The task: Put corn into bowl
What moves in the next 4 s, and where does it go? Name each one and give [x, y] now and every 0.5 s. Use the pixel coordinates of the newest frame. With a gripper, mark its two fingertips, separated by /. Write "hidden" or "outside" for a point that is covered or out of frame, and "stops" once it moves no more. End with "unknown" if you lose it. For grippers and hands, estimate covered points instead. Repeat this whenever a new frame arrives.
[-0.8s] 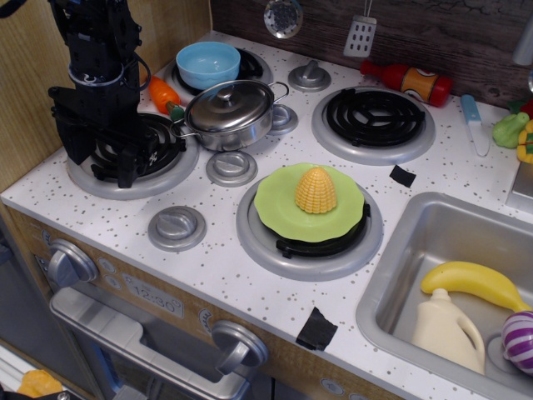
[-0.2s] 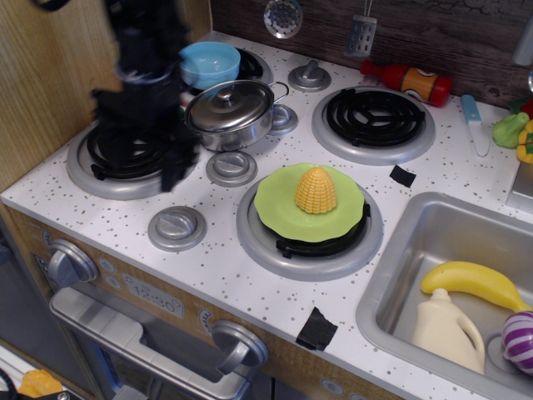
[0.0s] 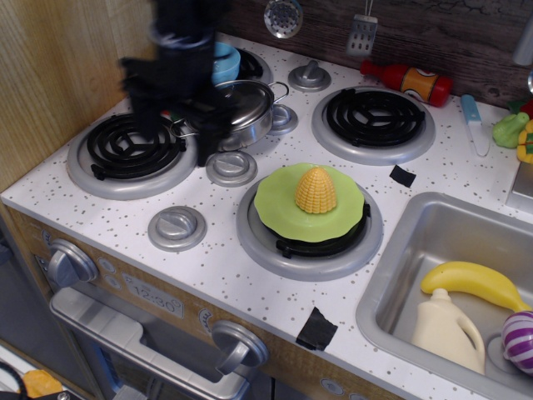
yellow toy corn: [316, 191] [316, 191] [316, 191] [316, 191] [313, 190] [279, 129] [212, 77] [181, 45] [200, 54]
black robot gripper: [148, 139]/[202, 165] [246, 132]/[304, 156] [278, 154]/[336, 175] [284, 182]/[341, 200] [289, 198]/[333, 211] [255, 132]/[298, 150] [190, 80]/[229, 98] [162, 47]/[194, 64] [166, 40]/[200, 62]

